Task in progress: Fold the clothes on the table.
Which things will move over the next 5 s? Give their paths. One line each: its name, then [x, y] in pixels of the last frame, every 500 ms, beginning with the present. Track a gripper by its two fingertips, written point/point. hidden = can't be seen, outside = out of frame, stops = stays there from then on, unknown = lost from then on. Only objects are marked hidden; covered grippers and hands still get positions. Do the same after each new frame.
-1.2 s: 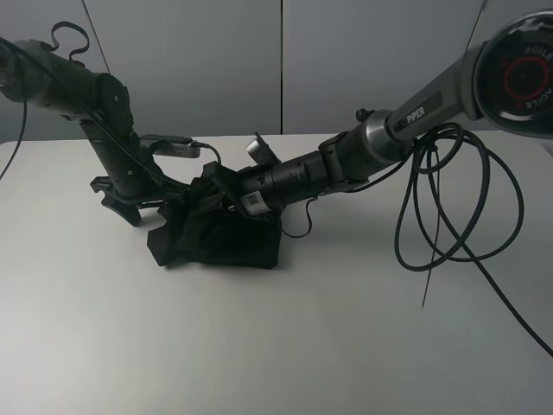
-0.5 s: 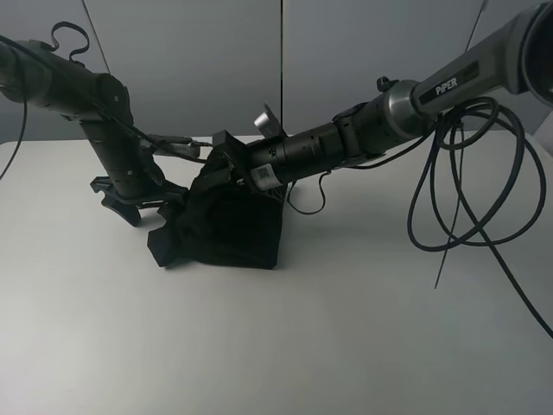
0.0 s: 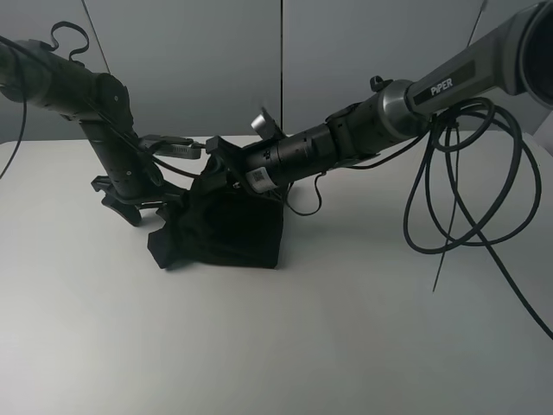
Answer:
left gripper: [137, 226]/[176, 227] [136, 201]/[177, 205] [131, 170]/[174, 175] [128, 148]/[172, 153] [125, 142]/[168, 148] [118, 138]/[162, 145] [40, 101]/[96, 112] outside outside outside outside
right gripper: [192, 188]/[196, 192] [193, 191]/[197, 195] [194, 193]/[198, 197] [163, 180]/[194, 193] [175, 174]/[216, 180] [203, 169]/[246, 165] [327, 162]/[344, 150] [427, 157]/[441, 154] outside outside outside

